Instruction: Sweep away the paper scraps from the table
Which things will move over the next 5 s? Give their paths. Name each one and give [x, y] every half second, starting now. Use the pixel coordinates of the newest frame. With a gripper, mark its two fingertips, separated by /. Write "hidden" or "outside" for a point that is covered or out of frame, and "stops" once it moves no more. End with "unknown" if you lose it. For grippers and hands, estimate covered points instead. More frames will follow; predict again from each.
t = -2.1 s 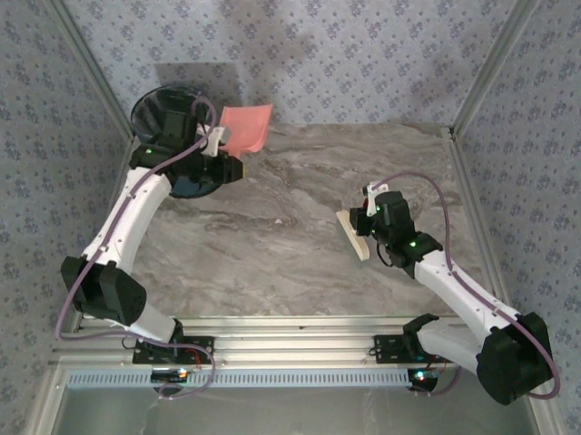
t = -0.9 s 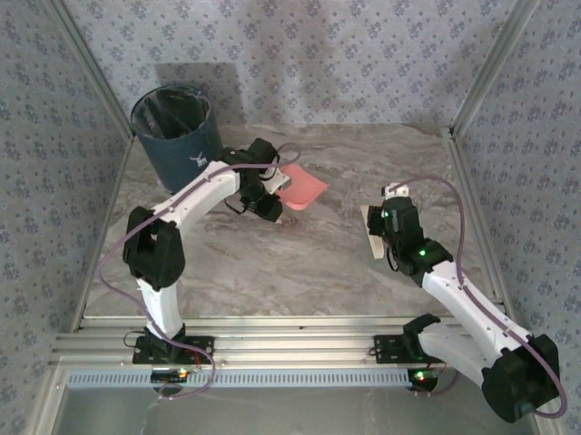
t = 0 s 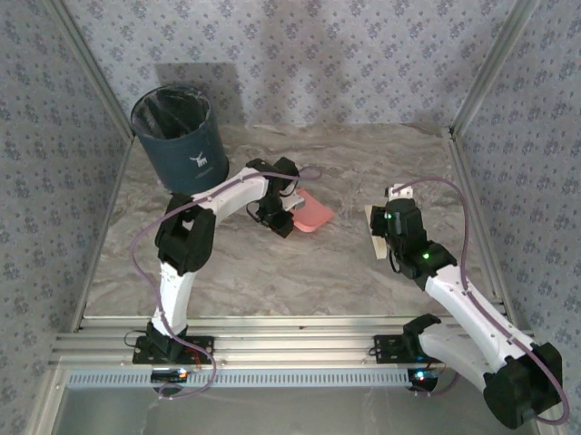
wooden hand brush: [378, 230] [379, 231] [379, 231] [376, 228] [373, 225] hidden hidden [315, 208] [310, 211] stops
robot's left gripper: [278, 233]/[284, 236] [277, 235]/[283, 238] [276, 235]/[282, 239] [272, 237]/[280, 243] [259, 241]/[268, 248] [244, 229]/[255, 235] [228, 225]/[240, 228] stops
robot's right gripper: [379, 207]/[387, 208] [379, 208]/[387, 209] [380, 209]/[388, 209] [381, 209]/[389, 209] [372, 205]/[380, 204] [344, 192]/[351, 189] [316, 194]/[322, 189] [299, 198]/[304, 193] [292, 207]/[296, 202] [290, 216]/[297, 206] [288, 223]/[298, 209]

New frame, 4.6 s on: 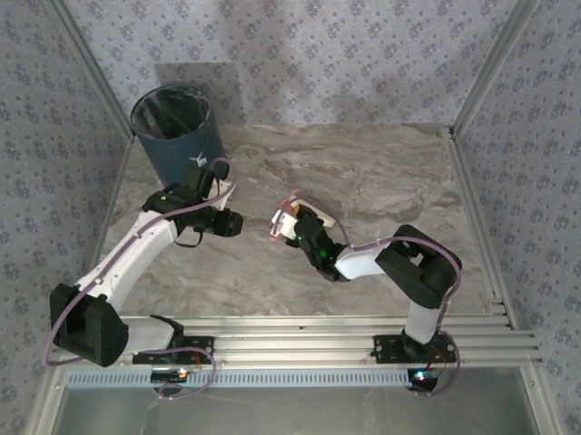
robot's left gripper: [228, 223]/[239, 226] [227, 223]/[239, 226] [227, 223]/[239, 226] [227, 223]/[239, 226] [227, 223]/[239, 226] [227, 224]/[238, 226] [208, 209]/[221, 209] [195, 198]/[209, 199] [173, 205]/[188, 206] [153, 215]/[172, 211] [165, 213]/[190, 210]
robot's right gripper: [289, 218]/[297, 207] [288, 224]/[298, 210] [288, 232]/[300, 214] [290, 238]/[303, 218] [286, 245]/[299, 223] [280, 235]/[297, 213] [299, 212]/[322, 196] [344, 194]/[369, 184] [382, 202]/[409, 196] [403, 204]/[434, 207] [406, 209]/[436, 214]

